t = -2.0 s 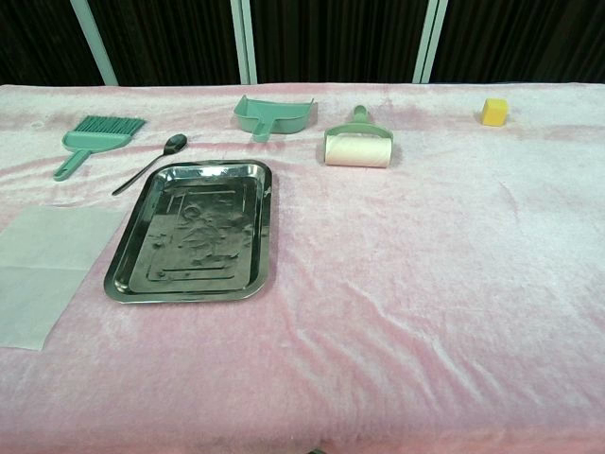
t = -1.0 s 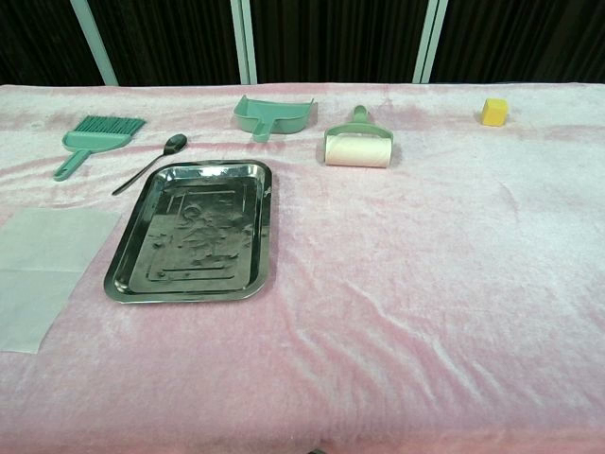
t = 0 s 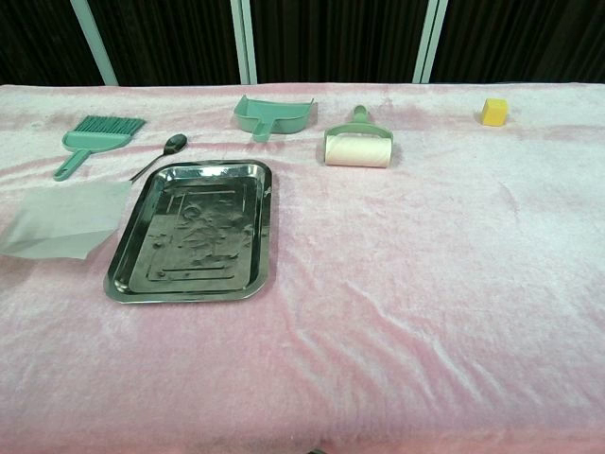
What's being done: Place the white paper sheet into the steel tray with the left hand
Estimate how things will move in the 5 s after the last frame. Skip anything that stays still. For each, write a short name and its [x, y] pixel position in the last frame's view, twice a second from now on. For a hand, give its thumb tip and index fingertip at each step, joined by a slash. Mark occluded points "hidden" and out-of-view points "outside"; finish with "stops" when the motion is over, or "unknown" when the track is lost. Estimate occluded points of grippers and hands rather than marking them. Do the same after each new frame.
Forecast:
white paper sheet: [57, 225] [66, 223] [64, 229] [93, 236] [144, 206] [187, 222] [199, 229] [202, 226] [209, 221] [210, 224] [215, 223]
left robot hand: outside [4, 233]/[2, 227] [17, 219]/[12, 215] [56, 235]/[52, 230] [90, 193]/[89, 188] [111, 216]/[111, 211] [130, 246]/[130, 241] [124, 254]/[123, 250] [131, 253]/[130, 249] [133, 259]/[130, 254] [139, 256]/[136, 251]

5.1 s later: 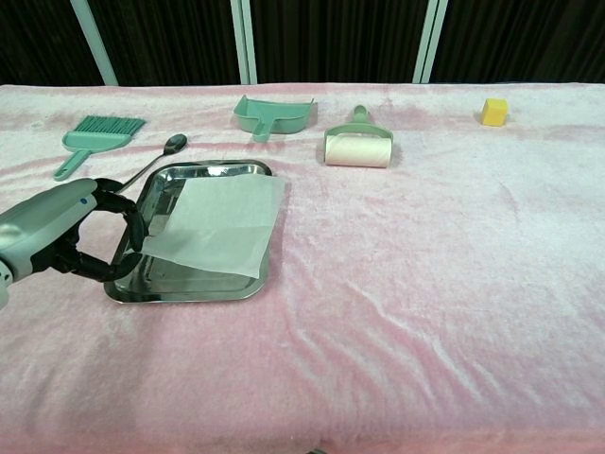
white paper sheet: [216, 223] [212, 217] [202, 216] [201, 216] [202, 223] stops
left robot hand: [141, 254]/[138, 250] [142, 250]/[138, 245] [133, 254]/[131, 247] [144, 267]/[148, 246] [140, 265]/[151, 220] [156, 226]/[175, 166] [187, 225]/[203, 172] [198, 233]/[213, 183] [199, 239]/[215, 190] [196, 246]/[212, 198] [193, 251]/[211, 203]

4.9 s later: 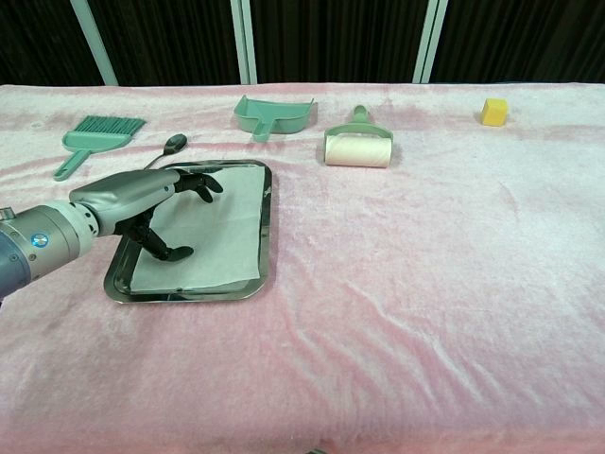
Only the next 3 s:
left robot hand: [193, 250]/[211, 201] [193, 254]/[211, 208] [193, 258]/[210, 211] [192, 255]/[212, 207] [187, 231]/[207, 178] [165, 190]/[188, 127] outside

